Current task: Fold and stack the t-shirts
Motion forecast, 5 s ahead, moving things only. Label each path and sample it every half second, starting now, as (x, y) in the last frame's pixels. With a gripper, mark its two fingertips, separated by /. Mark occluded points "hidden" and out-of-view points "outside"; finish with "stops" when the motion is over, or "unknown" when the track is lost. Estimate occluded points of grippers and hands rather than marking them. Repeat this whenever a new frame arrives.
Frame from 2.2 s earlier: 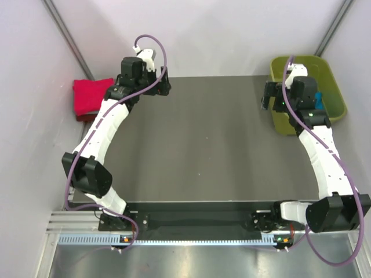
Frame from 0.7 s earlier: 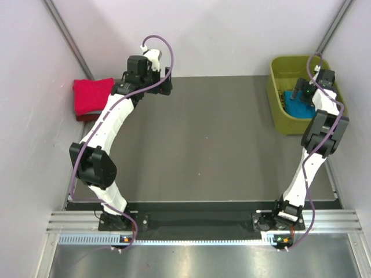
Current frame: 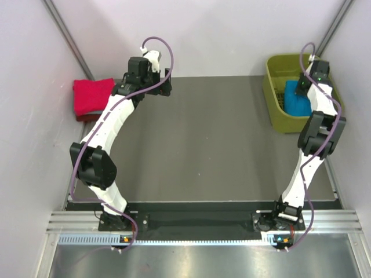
blue t-shirt: (301, 100) (290, 70) (234, 113) (226, 134) (226, 134) (226, 135) (227, 136) (207, 118) (194, 103) (217, 132) (220, 138)
robot's left gripper: (152, 85)/(171, 88) (148, 92)/(168, 93) (147, 97)/(166, 97) (149, 107)/(168, 108) (141, 106)/(160, 105) (138, 105)/(157, 103) (136, 105)/(154, 103) (127, 107)/(144, 101) (127, 109)/(143, 102) (129, 109)/(145, 102) (129, 111)/(145, 104)
robot's right gripper: (297, 93)/(297, 93) (300, 52)/(300, 52) (231, 99)/(232, 99) (232, 111)/(244, 108) (204, 135)/(212, 130) (207, 135)/(214, 131) (216, 135)/(216, 135) (192, 79)/(192, 79) (211, 60)/(211, 60) (235, 131)/(243, 125) (215, 146)/(219, 139)

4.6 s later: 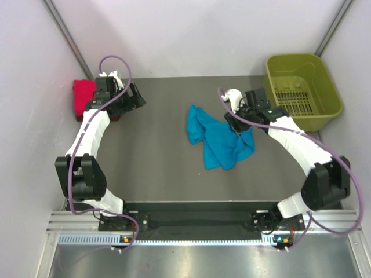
blue t-shirt: (220, 138) (220, 138) (220, 138) (219, 137) (219, 135) (218, 134) (218, 134) (218, 134) (218, 134) (219, 134) (222, 130)
robot's left gripper: (129, 109)/(145, 103) (129, 111)/(145, 104) (129, 112)/(145, 105) (128, 112)/(144, 105) (130, 111)/(145, 104) (131, 111)/(146, 104) (131, 112)/(146, 105) (131, 112)/(146, 105) (131, 112)/(146, 105) (131, 112)/(146, 105) (142, 122)/(157, 118)
robot's right gripper: (231, 129)/(239, 122) (219, 156)/(222, 148) (225, 164)/(227, 157) (221, 147)/(221, 147) (218, 117)/(218, 117) (247, 122)/(253, 117) (243, 129)/(247, 123) (251, 131)/(255, 126) (253, 133)/(255, 129) (253, 123)/(253, 123) (254, 94)/(254, 94)

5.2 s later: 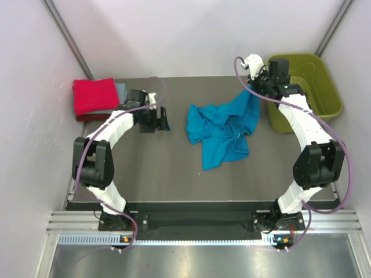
blue t-shirt: (224, 127) (224, 127) (224, 127) (217, 108) (219, 103) (228, 133) (231, 145) stops
robot's left gripper: (155, 132)/(169, 130) (173, 130)/(185, 130) (192, 134)/(193, 134) (160, 91)/(160, 91) (132, 101)/(152, 110) (157, 126)/(168, 131) (177, 146)/(183, 151) (188, 160)/(194, 164) (192, 163)/(196, 165) (192, 163)/(196, 165) (196, 156)/(200, 158)
robot's right gripper: (254, 87)/(254, 87) (253, 89)/(253, 89) (255, 86)/(255, 86) (268, 57)/(268, 57) (290, 55)/(290, 55) (261, 77)/(261, 77) (261, 76)/(261, 76) (257, 79)/(257, 79) stops

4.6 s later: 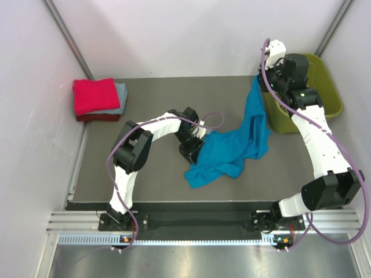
blue t-shirt: (231, 145) (231, 145) (231, 145) (231, 145) (231, 145) (231, 145) (231, 145) (231, 144) (229, 138) (224, 126) (228, 123)
robot's left gripper: (192, 163)/(196, 165) (197, 154)/(201, 157) (198, 146)/(202, 149) (176, 93)/(176, 93) (176, 130)/(183, 135) (186, 160)/(189, 164) (195, 163)/(198, 167) (197, 165)/(197, 165) (189, 128)/(189, 128) (167, 124)/(167, 124) (137, 114)/(137, 114)
robot's right gripper: (257, 78)/(257, 78) (258, 77)/(258, 77) (258, 77)/(258, 77) (258, 75)/(258, 75) (258, 76)/(258, 76) (257, 79)/(257, 79) (256, 84)/(256, 84) (256, 85)/(256, 85) (256, 81)/(256, 81) (259, 74)/(259, 74) (331, 68)/(331, 68)

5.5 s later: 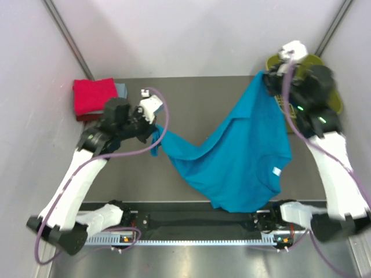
blue t-shirt: (235, 152) (220, 165) (220, 162) (220, 162) (220, 162) (220, 162) (220, 162) (221, 160) (221, 154) stops
robot's left gripper: (157, 128)/(157, 128) (166, 138)/(173, 142) (167, 128)/(172, 130) (168, 145)/(172, 147) (167, 154)/(172, 155) (170, 151)/(174, 152) (172, 147)/(175, 148) (174, 144)/(174, 144) (167, 119)/(167, 119) (166, 135)/(172, 137) (155, 130)/(160, 132)
robot's right gripper: (261, 73)/(261, 73) (236, 104)/(236, 104) (234, 95)/(234, 95) (233, 96)/(233, 96) (233, 96)/(233, 96) (234, 96)/(234, 96) (231, 99)/(231, 99) (232, 98)/(232, 98) (236, 89)/(236, 89) (236, 89)/(236, 89) (235, 95)/(235, 95)

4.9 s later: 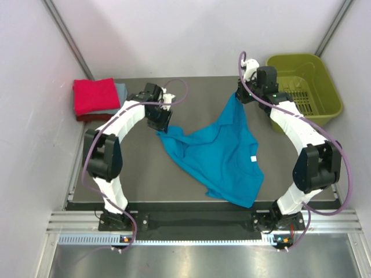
blue t-shirt: (219, 153) (219, 153) (219, 153) (219, 152) (219, 152) (218, 152) (216, 149) (214, 132) (217, 96) (223, 129) (232, 159)
robot's left gripper: (161, 131)/(167, 133) (151, 142)/(156, 145) (152, 136)/(157, 138) (153, 131)/(157, 133) (156, 127)/(160, 129) (159, 128)/(159, 128) (154, 117)/(154, 117) (142, 97)/(142, 97) (115, 75)/(115, 75) (92, 91)/(92, 91) (112, 87)/(112, 87)
robot's right gripper: (235, 95)/(235, 95) (235, 94)/(235, 94) (233, 94)/(233, 94) (230, 95)/(230, 95) (229, 95)/(229, 95) (229, 95)/(229, 95) (229, 93)/(229, 93) (244, 66)/(244, 66) (312, 44)/(312, 44) (343, 87)/(343, 87) (343, 60)/(343, 60)

